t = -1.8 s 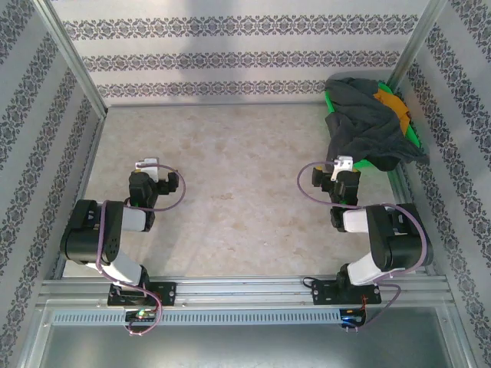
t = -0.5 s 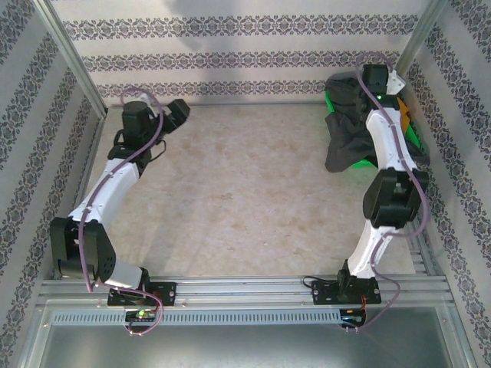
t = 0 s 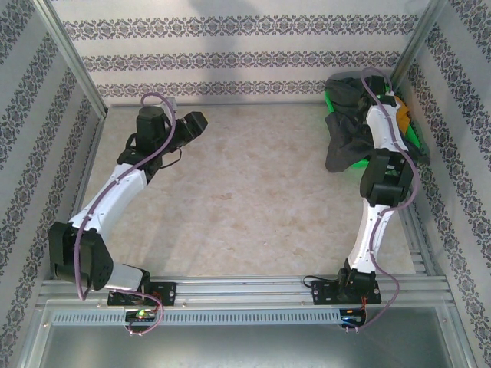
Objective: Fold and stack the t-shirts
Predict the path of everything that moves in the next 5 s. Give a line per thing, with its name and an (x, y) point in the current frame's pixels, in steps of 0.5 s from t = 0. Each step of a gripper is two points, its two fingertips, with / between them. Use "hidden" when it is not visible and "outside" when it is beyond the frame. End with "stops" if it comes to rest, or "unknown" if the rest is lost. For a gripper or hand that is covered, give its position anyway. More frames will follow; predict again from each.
dark grey t-shirt: (366, 125) (324, 115) (282, 106) (184, 175) (184, 175) (186, 174) (185, 175) (182, 176) (212, 179) (231, 182) (236, 182)
robot's left gripper: (195, 127)/(206, 119) (194, 126)/(201, 122) (172, 137)/(180, 132) (156, 159)/(170, 150) (198, 195)/(219, 193) (200, 198)/(200, 198) (174, 180)/(174, 180) (167, 172)/(167, 172) (160, 175)/(161, 174) (160, 182)/(173, 174) (191, 204)/(210, 197)
robot's right gripper: (371, 125)/(373, 127) (376, 87)/(377, 88) (279, 40)/(279, 41) (213, 129)/(229, 131) (262, 159)/(275, 165) (262, 155)/(275, 162) (225, 168)/(237, 175) (227, 173)/(227, 173) (283, 149)/(283, 149) (313, 159)/(314, 159) (312, 175)/(313, 175)

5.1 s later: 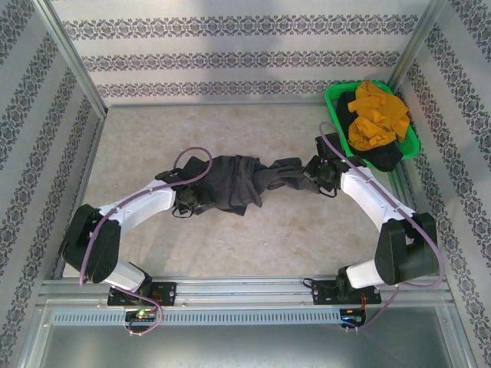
dark grey t-shirt: (237, 182) (237, 182) (226, 169) (219, 174) (219, 186) (224, 192) (225, 189) (191, 142) (232, 136) (234, 145) (236, 154)
robot's left gripper: (191, 206)/(210, 199) (204, 187)/(204, 187) (169, 128)/(170, 128) (138, 116)/(138, 116) (146, 124)/(146, 124) (150, 151)/(150, 151) (140, 144)/(140, 144) (82, 105)/(82, 105) (128, 73)/(128, 73) (145, 132)/(152, 123) (157, 196)/(164, 187)
robot's right gripper: (312, 175)/(312, 176) (314, 176)/(315, 176) (328, 147)/(329, 147) (321, 202)/(335, 213) (282, 170)/(298, 179) (257, 158)/(270, 162) (277, 143)/(278, 144) (344, 107)/(345, 107) (342, 67)/(343, 67) (308, 128)/(320, 136) (305, 178)/(316, 186)

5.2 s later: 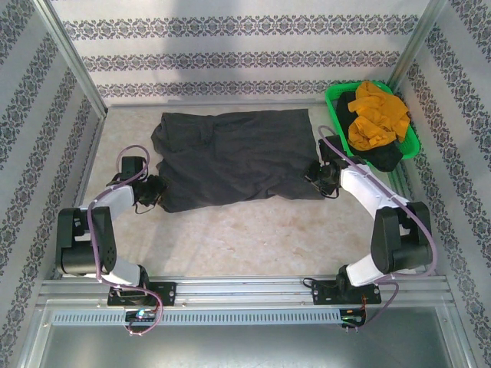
dark grey t-shirt: (236, 157) (237, 156) (238, 155) (238, 153) (236, 151) (235, 151) (230, 156) (226, 159) (228, 158) (230, 165) (223, 182)
robot's left gripper: (161, 194)/(166, 187) (165, 182)/(165, 182) (152, 148)/(152, 148) (152, 151)/(152, 151) (150, 151)/(150, 151) (150, 158)/(150, 158) (142, 158)/(142, 158) (145, 162)/(145, 162) (136, 150)/(136, 150) (131, 193)/(131, 193) (135, 200)/(135, 200)
robot's right gripper: (305, 178)/(316, 186) (318, 187)/(327, 196) (315, 182)/(322, 191) (319, 188)/(319, 189) (324, 165)/(324, 165) (318, 164)/(327, 170) (318, 182)/(326, 195) (303, 184)/(306, 194) (321, 151)/(321, 151) (327, 195)/(336, 206) (307, 218)/(314, 232)

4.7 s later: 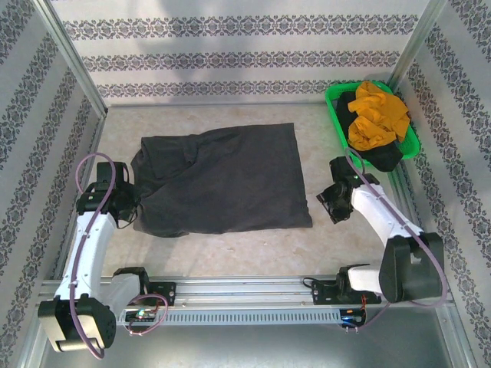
dark grey t-shirt: (223, 182) (223, 182) (223, 182) (229, 172) (235, 162) (236, 169) (201, 64) (238, 138) (232, 156) (232, 156) (228, 160)
robot's left gripper: (134, 200)/(134, 200) (135, 200)/(135, 200) (136, 198)/(136, 198) (128, 120)/(128, 120) (69, 76)/(69, 76) (129, 99)/(129, 99) (89, 30)/(89, 30) (113, 148)/(117, 132) (165, 212)/(172, 201) (201, 236)/(209, 228) (180, 236)/(180, 236)
robot's right gripper: (323, 204)/(331, 216) (304, 220)/(310, 233) (302, 222)/(302, 222) (329, 94)/(329, 95) (400, 66)/(401, 67) (340, 82)/(340, 82) (354, 32)/(354, 33) (340, 146)/(348, 162) (329, 189)/(341, 202) (315, 192)/(327, 201) (325, 190)/(335, 199)

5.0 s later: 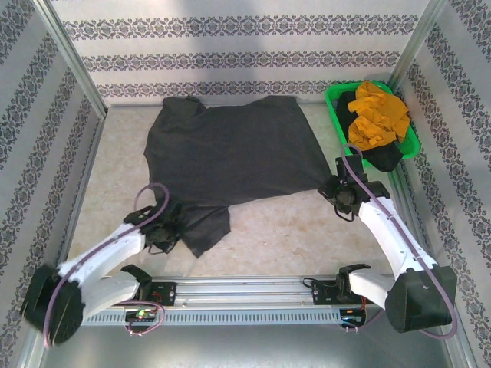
dark grey t-shirt: (228, 160) (223, 164) (217, 168) stops
robot's left gripper: (179, 236)/(179, 236) (152, 237)/(152, 237) (143, 235)/(143, 235) stops
robot's right gripper: (325, 190)/(335, 199) (322, 200)/(330, 209) (314, 204)/(320, 210) (316, 205)/(322, 211) (312, 200)/(319, 206) (311, 201)/(314, 203) (316, 200)/(317, 200) (319, 187)/(320, 187) (319, 188)/(321, 189) (322, 198)/(329, 205) (314, 203)/(319, 209)

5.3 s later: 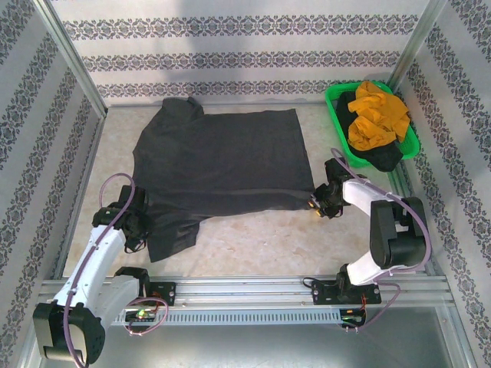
dark grey t-shirt: (216, 168) (213, 166) (209, 143) (212, 190) (215, 190) (216, 189) (216, 189) (215, 183) (212, 159) stops
robot's left gripper: (144, 235)/(144, 235) (142, 226)/(142, 226) (115, 175)/(116, 175) (116, 229)/(116, 229) (127, 201)/(127, 200) (127, 197)/(127, 196) (127, 202)/(137, 189) (143, 191)/(150, 181) (138, 166)/(145, 153) (154, 190)/(159, 176) (166, 200)/(169, 188)
robot's right gripper: (312, 205)/(316, 210) (313, 190)/(313, 191) (325, 147)/(326, 147) (325, 215)/(325, 215) (320, 205)/(320, 205) (315, 198)/(315, 198) (306, 186)/(316, 195) (291, 175)/(301, 183) (289, 147)/(297, 155) (277, 150)/(288, 161) (274, 156)/(283, 167)

